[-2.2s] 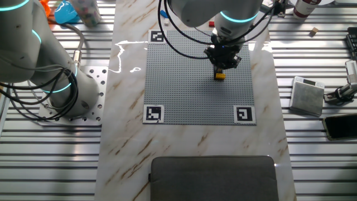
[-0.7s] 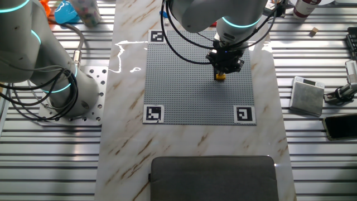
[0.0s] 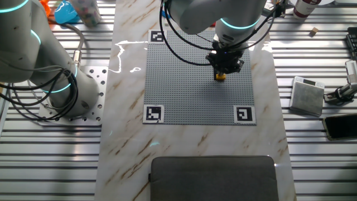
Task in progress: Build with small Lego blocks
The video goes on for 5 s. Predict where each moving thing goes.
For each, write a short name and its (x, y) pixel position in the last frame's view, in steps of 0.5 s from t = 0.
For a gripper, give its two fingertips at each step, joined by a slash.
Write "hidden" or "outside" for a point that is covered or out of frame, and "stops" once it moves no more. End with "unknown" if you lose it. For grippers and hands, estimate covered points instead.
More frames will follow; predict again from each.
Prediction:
gripper: (220, 73)/(220, 73) (221, 74)/(221, 74) (221, 74)/(221, 74) (221, 75)/(221, 75) (221, 75)/(221, 75) (221, 75)/(221, 75) (220, 71)/(220, 71) (223, 63)/(223, 63) stops

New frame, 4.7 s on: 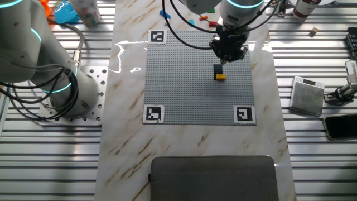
gripper: (223, 62)/(223, 62) (224, 60)/(224, 60) (221, 42)/(221, 42) (219, 26)/(219, 26) (219, 32)/(219, 32) (220, 27)/(220, 27) (220, 18)/(220, 18) (219, 16)/(222, 19) (218, 11)/(223, 24) stops

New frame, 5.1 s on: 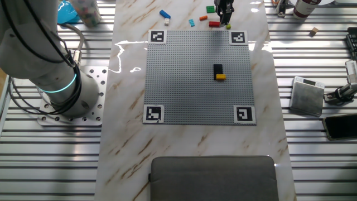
gripper: (217, 11)/(222, 26) (217, 11)/(222, 26) (217, 13)/(222, 26) (212, 30)/(215, 38) (213, 30)/(217, 39) (215, 27)/(218, 36) (216, 22)/(220, 31) (218, 18)/(221, 27) (219, 17)/(221, 25) (217, 19)/(218, 26) (215, 22)/(216, 26)

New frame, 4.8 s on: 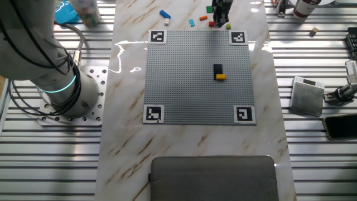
red Lego brick: (215, 24) (215, 24) (215, 24) (215, 24) (215, 24) (215, 24) (216, 23) (216, 27) (215, 36) (215, 41) (216, 41)
gripper: (215, 22)/(216, 26) (215, 20)/(216, 24) (214, 21)/(214, 25) (213, 21)/(214, 25) (214, 22)/(214, 26) (214, 22)/(214, 25) (214, 21)/(214, 24) (216, 22)/(217, 24) (215, 34)/(216, 37) (213, 38)/(214, 41) (214, 38)/(215, 41)

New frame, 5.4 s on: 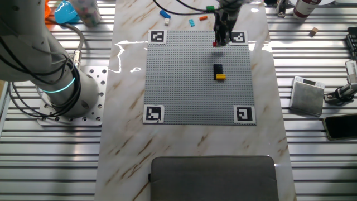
red Lego brick: (219, 44) (217, 51) (215, 58) (215, 60) (216, 57) (216, 59) (217, 63) stops
gripper: (218, 44)/(219, 47) (217, 52)/(217, 55) (215, 57)/(215, 60) (214, 58)/(215, 61) (215, 55)/(216, 58) (217, 57)/(217, 60) (217, 62)/(217, 65) stops

